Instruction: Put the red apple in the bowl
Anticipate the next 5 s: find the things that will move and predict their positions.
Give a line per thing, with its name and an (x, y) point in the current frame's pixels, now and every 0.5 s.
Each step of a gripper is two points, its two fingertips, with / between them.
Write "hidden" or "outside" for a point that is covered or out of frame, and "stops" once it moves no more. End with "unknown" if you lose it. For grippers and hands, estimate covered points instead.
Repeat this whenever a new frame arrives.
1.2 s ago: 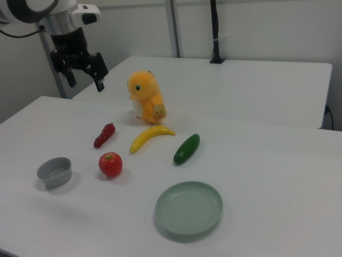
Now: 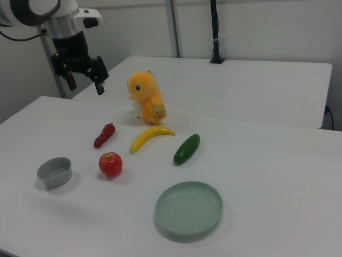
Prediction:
red apple: (111, 164) (111, 164) (111, 164) (111, 164) (111, 164) (111, 164) (111, 164) (113, 164) (114, 159) (104, 147) (87, 131)
gripper: (101, 93)/(76, 89) (109, 101)/(84, 98) (111, 112)/(87, 109) (117, 134)/(94, 131) (122, 157)/(99, 154) (121, 161)/(99, 158) (123, 165)/(101, 163) (122, 166)/(104, 165) (123, 164)/(105, 163) (122, 146)/(104, 145) (108, 121)/(88, 119)

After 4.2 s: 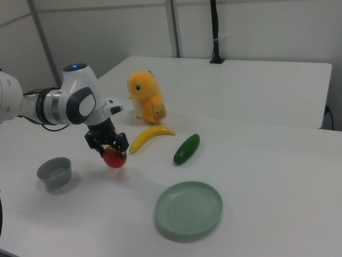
red apple: (114, 156) (97, 140) (79, 124) (61, 116) (40, 135) (44, 152) (50, 163) (51, 166) (53, 168) stops
gripper: (124, 158)/(106, 157) (117, 133)/(98, 132) (97, 117)/(77, 114) (67, 114)/(46, 112) (47, 134)/(25, 133) (55, 156)/(36, 154) (59, 166)/(41, 165) (61, 167)/(40, 164) (60, 144)/(40, 142) (57, 100)/(37, 94) (81, 96)/(58, 86)

